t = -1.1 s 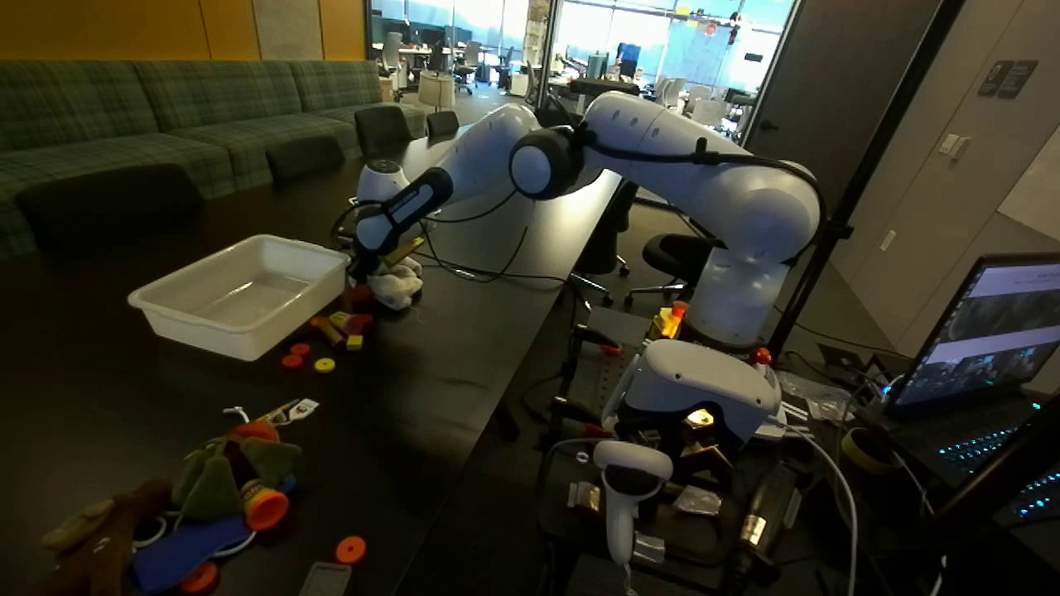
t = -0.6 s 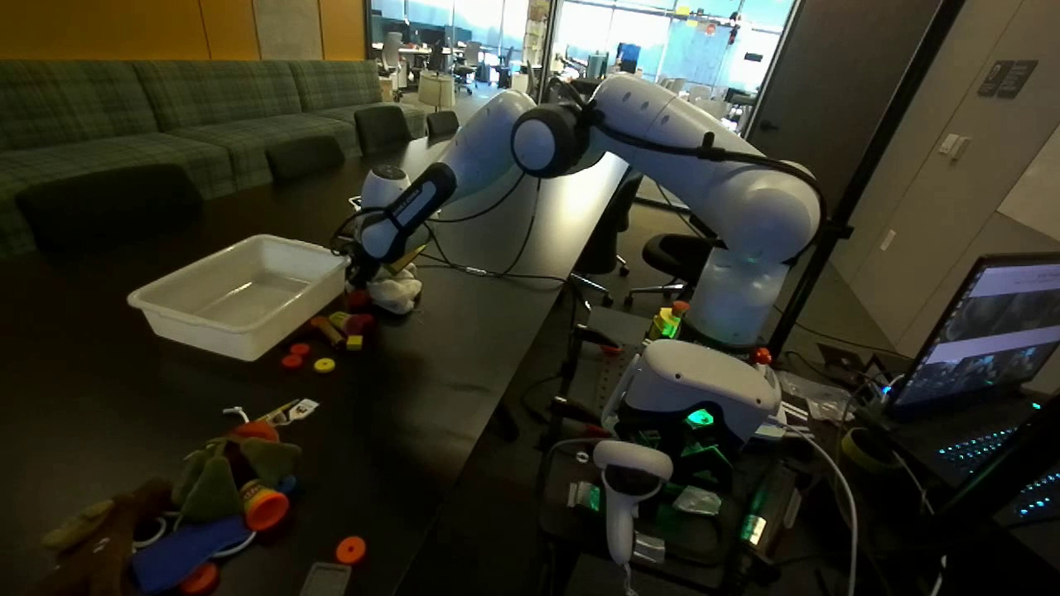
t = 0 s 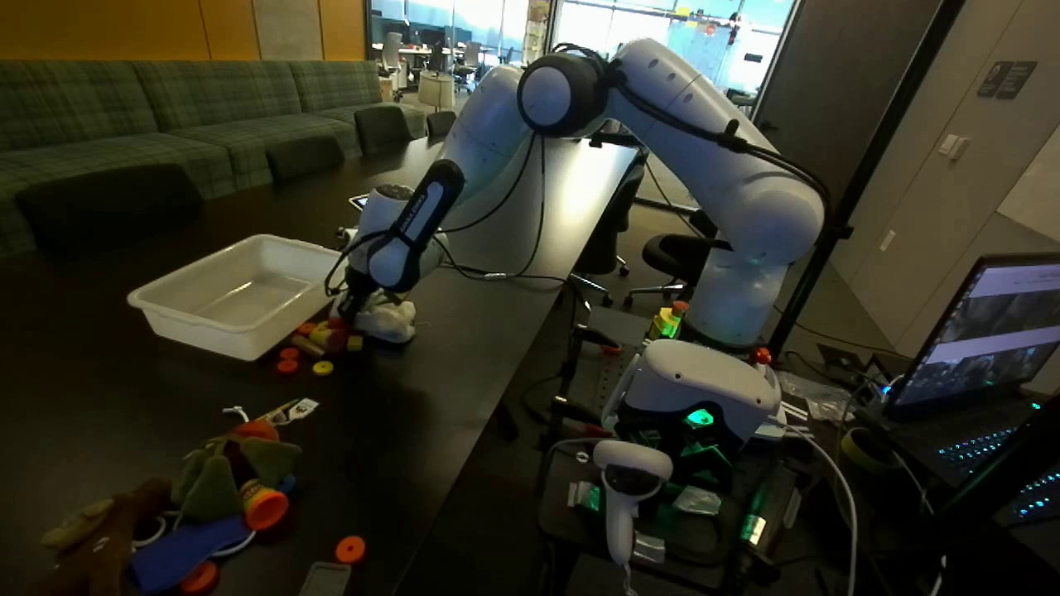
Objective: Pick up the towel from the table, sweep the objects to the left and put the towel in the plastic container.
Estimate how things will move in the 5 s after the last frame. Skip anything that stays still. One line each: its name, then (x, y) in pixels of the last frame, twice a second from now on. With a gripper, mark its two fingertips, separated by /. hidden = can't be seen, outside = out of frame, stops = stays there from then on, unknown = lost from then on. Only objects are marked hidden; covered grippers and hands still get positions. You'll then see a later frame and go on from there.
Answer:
white towel: (383, 320) (378, 361) (374, 402) (372, 427) (387, 373) (409, 318) (406, 314) (400, 325) (381, 329) (361, 333) (339, 341)
yellow tub with purple lid: (340, 323) (327, 338) (315, 352) (305, 364) stops
red round toy: (336, 339) (321, 359) (305, 380) (294, 396) stops
yellow block: (354, 343) (337, 390) (320, 437) (306, 475) stops
yellow ring: (323, 368) (311, 385) (298, 403) (288, 417) stops
wooden cylinder: (308, 346) (300, 350) (291, 354) (285, 358) stops
orange disc: (287, 366) (275, 369) (264, 373) (255, 376) stops
orange disc: (290, 354) (282, 357) (273, 359) (267, 361) stops
orange disc: (306, 328) (306, 328) (305, 329) (305, 329) (305, 329) (305, 329) (305, 329) (305, 329) (299, 333) (292, 336) (287, 339)
yellow pencil: (270, 414) (243, 422) (217, 430) (195, 437) stops
gripper: (349, 320)/(345, 325) (345, 364)/(341, 369) (333, 422)/(327, 429) (335, 427)/(329, 434) (384, 337)/(379, 341) (408, 281)/(403, 285) (391, 289)/(386, 294) (373, 307)/(368, 313) (342, 322)/(337, 328) (313, 324)/(306, 329) (296, 330)/(290, 336)

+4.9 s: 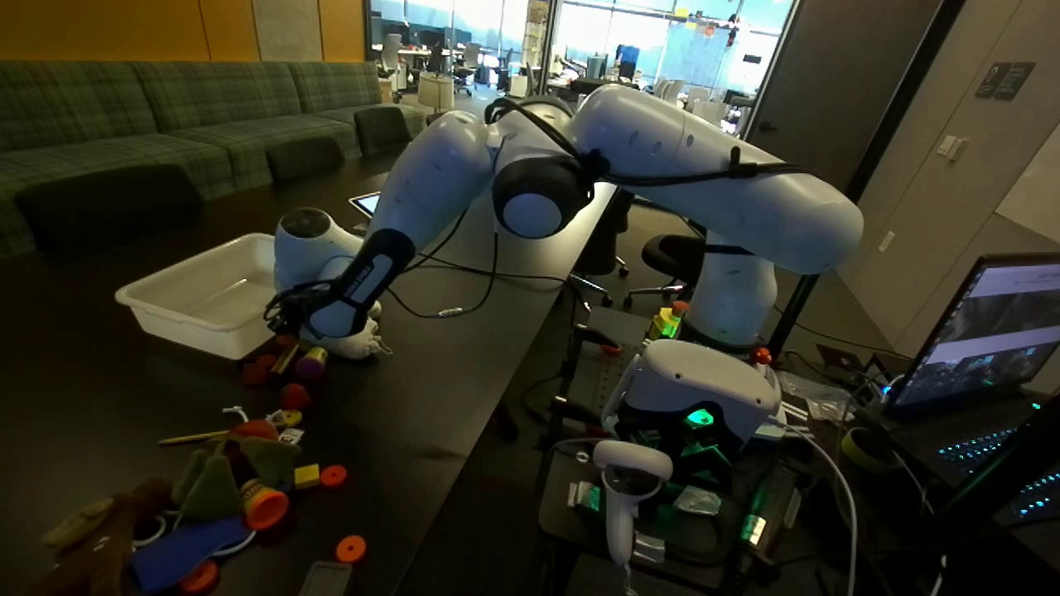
white towel: (344, 336) (301, 370) (261, 419) (227, 460) (200, 424) (198, 361) (222, 310) (246, 260) (263, 287) (253, 291) (253, 291)
yellow tub with purple lid: (311, 364) hidden hidden hidden hidden (313, 414) (320, 416) (326, 417) (324, 415) (314, 414) (326, 416)
red round toy: (295, 396) (296, 407) (296, 414) hidden hidden (318, 447) stops
wooden cylinder: (285, 358) (242, 400) (217, 425) hidden hidden hidden hidden hidden hidden hidden hidden
orange disc: (255, 376) (220, 406) (185, 445) (166, 473) stops
orange disc: (267, 361) (229, 383) (196, 411) hidden hidden (177, 435) stops
orange disc: (287, 339) hidden hidden hidden hidden hidden hidden (197, 399) stops
green and orange plush toy: (234, 469) (234, 469) (231, 489) (234, 527) (238, 536) stops
yellow tub with orange lid: (263, 505) (263, 505) (267, 516) (273, 547) (275, 565) stops
brown plush toy: (103, 536) (103, 536) (105, 541) (112, 556) (116, 565) stops
yellow pencil: (195, 437) (168, 455) (152, 465) (185, 502) stops
gripper: (300, 328)/(293, 334) (265, 362)/(258, 369) (230, 427)/(221, 436) (204, 479)/(193, 491) (161, 419)/(147, 431) (156, 265)/(141, 270) (192, 172)/(179, 174) (221, 180)/(210, 183) (266, 192)/(240, 201) (316, 185)/(281, 202) (353, 198)/(327, 216)

